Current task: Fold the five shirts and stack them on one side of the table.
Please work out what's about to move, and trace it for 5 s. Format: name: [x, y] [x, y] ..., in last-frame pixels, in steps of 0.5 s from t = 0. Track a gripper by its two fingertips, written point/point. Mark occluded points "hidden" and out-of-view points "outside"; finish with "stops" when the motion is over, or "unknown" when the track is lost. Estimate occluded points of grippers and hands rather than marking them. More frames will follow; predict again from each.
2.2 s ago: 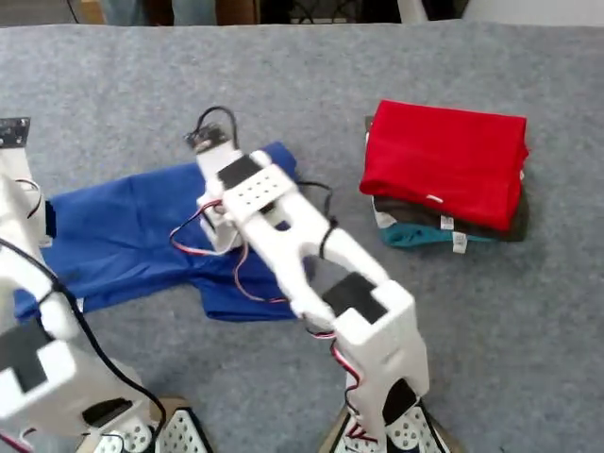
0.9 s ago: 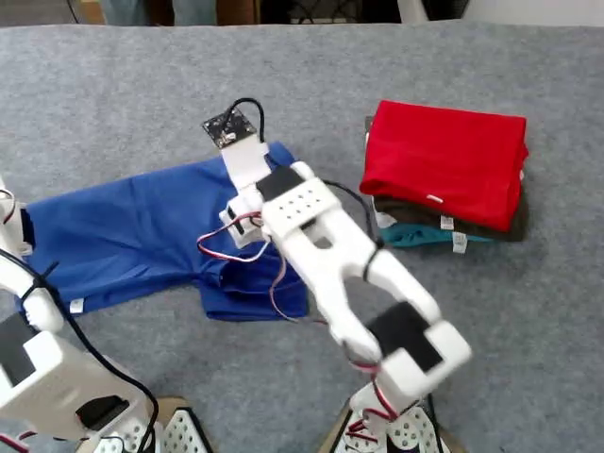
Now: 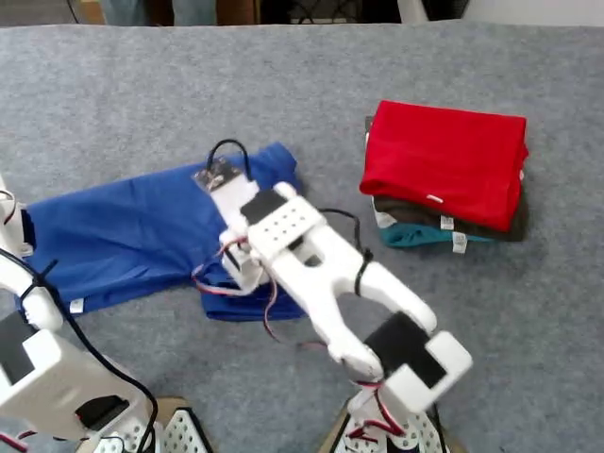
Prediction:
left gripper: [28, 257]/[17, 261] [28, 257]/[17, 261] [30, 254]/[19, 259] [38, 236]/[26, 242] [39, 213]/[26, 218] [29, 218]/[17, 224] [19, 224]/[8, 231] [37, 258]/[25, 264] [75, 311]/[61, 315] [37, 267]/[25, 273] [25, 243]/[14, 250]
right gripper: [259, 290]/[269, 284] [261, 313]/[271, 308] [271, 300]/[282, 294] [275, 292]/[286, 286] [267, 217]/[279, 212] [270, 196]/[282, 192] [273, 176]/[286, 172] [277, 176]/[289, 172] [282, 189]/[293, 186] [285, 196]/[295, 193] [289, 178]/[300, 176]

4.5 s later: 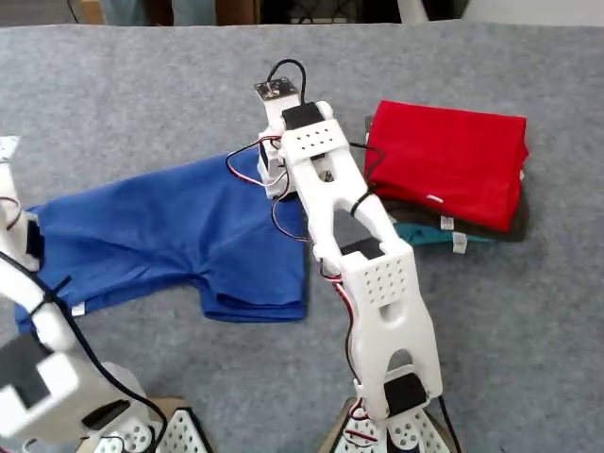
left gripper: [37, 267]/[25, 273] [25, 243]/[14, 250] [19, 224]/[7, 231] [25, 223]/[13, 229] [12, 220]/[6, 226] outside outside outside outside outside outside
right gripper: [285, 196]/[295, 193] [289, 178]/[300, 176] [291, 162]/[302, 160] [288, 165]/[299, 163] [296, 159]/[307, 157] [285, 205]/[294, 199] [270, 276]/[275, 263] [264, 316]/[267, 297] [261, 331]/[262, 310] [260, 328]/[260, 311] [257, 322]/[258, 314]

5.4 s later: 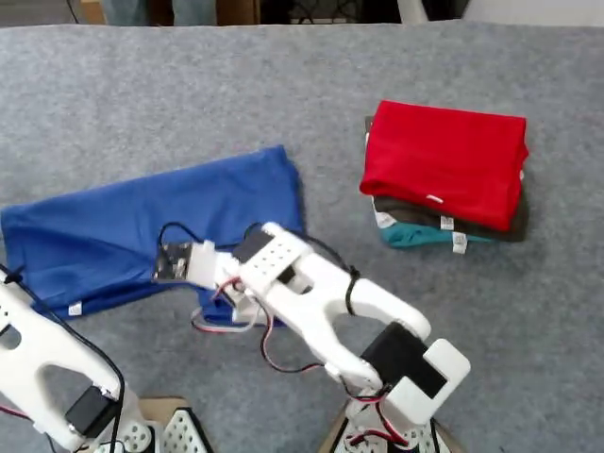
right gripper: [258, 319]/[260, 312] [253, 288]/[255, 281] [260, 325]/[262, 310] [262, 327]/[265, 306] [259, 326]/[261, 305] [256, 326]/[258, 304] [256, 337]/[258, 316] [256, 331]/[258, 317] [254, 327]/[256, 317] [251, 329]/[253, 321] [249, 332]/[251, 324]

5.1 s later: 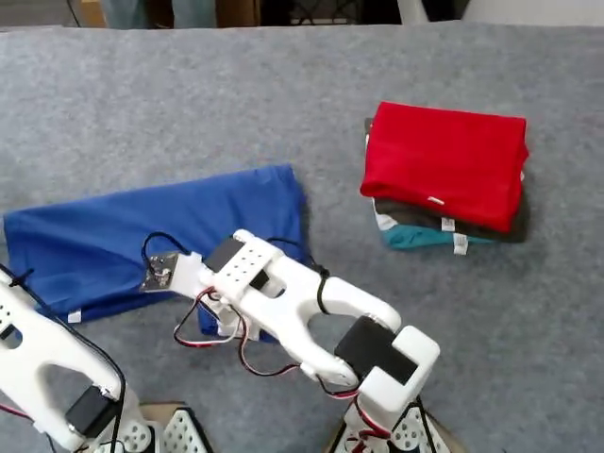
blue shirt: [168, 249] [168, 251] [168, 254] [167, 254] [159, 249] [155, 247] stops
right gripper: [248, 332]/[250, 325] [247, 335]/[249, 328] [244, 337]/[246, 332] [243, 324]/[245, 319] [232, 277]/[234, 271] [225, 252]/[226, 244] [225, 242]/[227, 228] [235, 256]/[239, 242] [216, 259]/[221, 250] [206, 257]/[211, 249] [199, 254]/[205, 246]

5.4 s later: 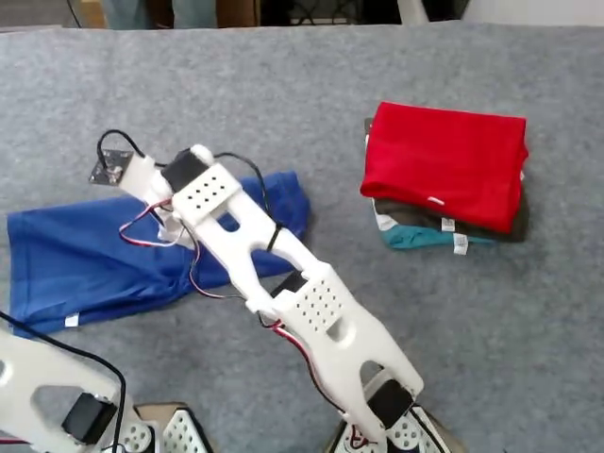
left gripper: outside outside outside [21, 290]/[8, 297] [33, 290]/[19, 298] [37, 293]/[24, 301] [39, 297]/[27, 303] [35, 300]/[24, 306] [21, 301]/[13, 307] [7, 302]/[2, 308] outside
right gripper: [193, 252]/[200, 243] [244, 191]/[253, 182] [279, 173]/[289, 163] [289, 185]/[299, 176] [290, 186]/[301, 177] [288, 177]/[299, 169] [274, 182]/[284, 174] [270, 186]/[281, 179] [277, 179]/[287, 173] [284, 172]/[294, 166] [285, 150]/[296, 144]

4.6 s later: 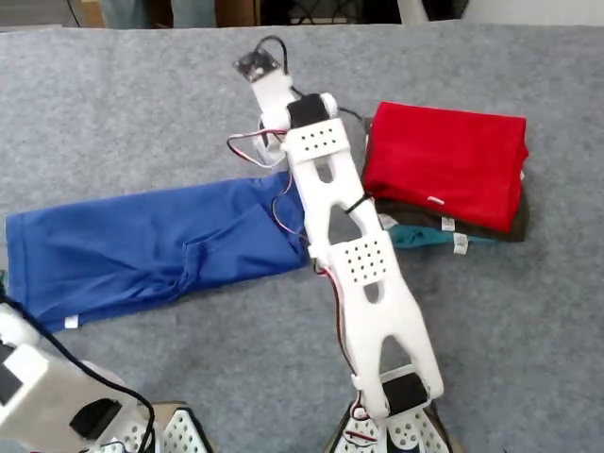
blue shirt: [153, 246] [153, 246] [153, 246] [154, 246] [163, 243] [181, 239] [203, 233] [223, 229] [233, 227] stops
left gripper: [4, 302]/[0, 308] outside [22, 272]/[10, 278] [27, 263]/[20, 269] [43, 247]/[36, 251] [87, 224]/[80, 227] [161, 217]/[154, 218] [232, 222]/[225, 220] [279, 216]/[270, 214] [233, 192]/[220, 190] [164, 163]/[145, 162]
right gripper: [285, 171]/[295, 165] [286, 146]/[297, 140] [287, 126]/[300, 119] [285, 112]/[299, 105] [286, 99]/[301, 92] [328, 73]/[346, 65] [423, 66]/[443, 63] [474, 73]/[495, 74] [474, 75]/[495, 76] [427, 79]/[446, 78] [369, 84]/[386, 80]

